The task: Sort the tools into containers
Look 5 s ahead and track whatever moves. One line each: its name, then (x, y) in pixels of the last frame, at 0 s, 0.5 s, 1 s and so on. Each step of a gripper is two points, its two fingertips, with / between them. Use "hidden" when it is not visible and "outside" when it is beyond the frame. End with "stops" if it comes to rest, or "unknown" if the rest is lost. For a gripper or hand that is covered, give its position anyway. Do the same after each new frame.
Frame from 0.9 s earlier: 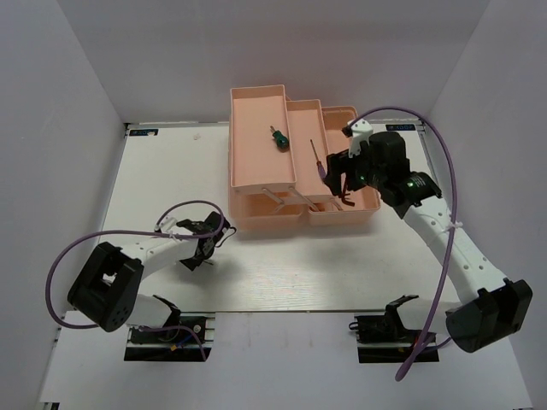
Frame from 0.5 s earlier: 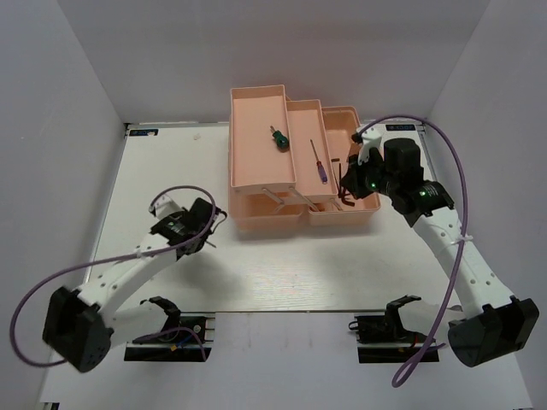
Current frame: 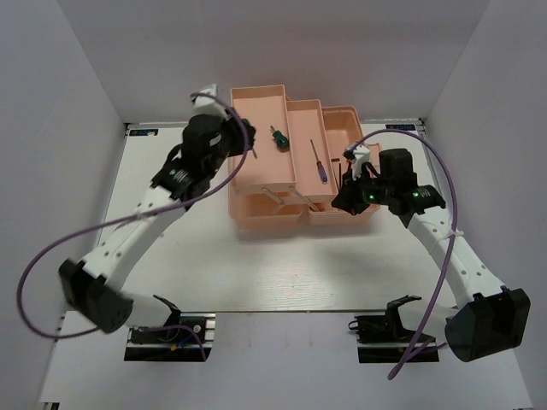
pink plastic toolbox: (301, 162) (301, 162) (301, 162) (301, 162) (301, 163) (302, 166) (306, 168) (311, 167) (314, 166) (316, 164) (319, 160)
stubby green screwdriver: (250, 145) (268, 150) (274, 151) (274, 151) (275, 152) (280, 151) (292, 151) (312, 151) (321, 151) (326, 151) hidden
stubby green screwdriver: (280, 138) (281, 137) (281, 137) (281, 137) (283, 138) (286, 138) (298, 139) (320, 138) (328, 138) (333, 137) (338, 135)
thin purple-handled screwdriver: (319, 163) (319, 163) (319, 163) (319, 163) (320, 164) (324, 166) (330, 168) (343, 168) (349, 169) (354, 171) hidden
robot's left gripper: (241, 131)/(252, 129) (257, 133)/(278, 132) (208, 164)/(209, 164) (195, 248)/(211, 240) (210, 251)/(227, 241) (230, 250)/(236, 246) (238, 234)/(245, 228) (249, 222)/(256, 214) (252, 215)/(258, 208) (253, 205)/(259, 199) (255, 199)/(261, 192)
robot's right gripper: (332, 203)/(332, 203) (316, 229)/(320, 209) (275, 253)/(271, 236) (253, 225)/(253, 207) (256, 221)/(256, 221) (258, 223)/(258, 223) (261, 225)/(261, 224) (264, 231)/(265, 218) (270, 227)/(271, 210) (283, 234)/(290, 206) (287, 194)/(301, 162)

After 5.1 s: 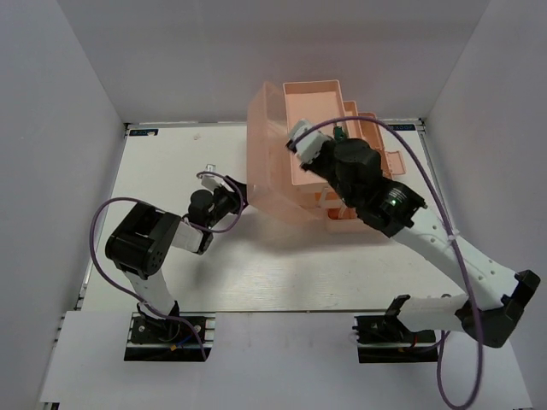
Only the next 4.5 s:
pink plastic toolbox: (320, 159) (332, 154) (348, 155) (360, 159) (359, 161) (356, 161) (346, 162) (336, 164) stops
stubby green screwdriver: (339, 134) (354, 134) (362, 136) hidden hidden hidden hidden hidden hidden hidden
robot's left gripper: (257, 194)/(263, 188) (268, 161)/(272, 159) (310, 137)/(312, 137) (322, 163)/(327, 161) (295, 163)/(309, 163) (301, 188)/(317, 189) (293, 196)/(308, 197) (276, 187)/(294, 187) (255, 183)/(277, 182) (217, 187)/(245, 194)
robot's right gripper: (319, 145)/(323, 140) (424, 158)/(424, 158) (391, 193)/(391, 193) (393, 188)/(393, 188) (400, 159)/(411, 159) (388, 151)/(398, 150) (371, 154)/(381, 152) (373, 184)/(383, 182) (375, 189)/(386, 187) (378, 210)/(407, 206)

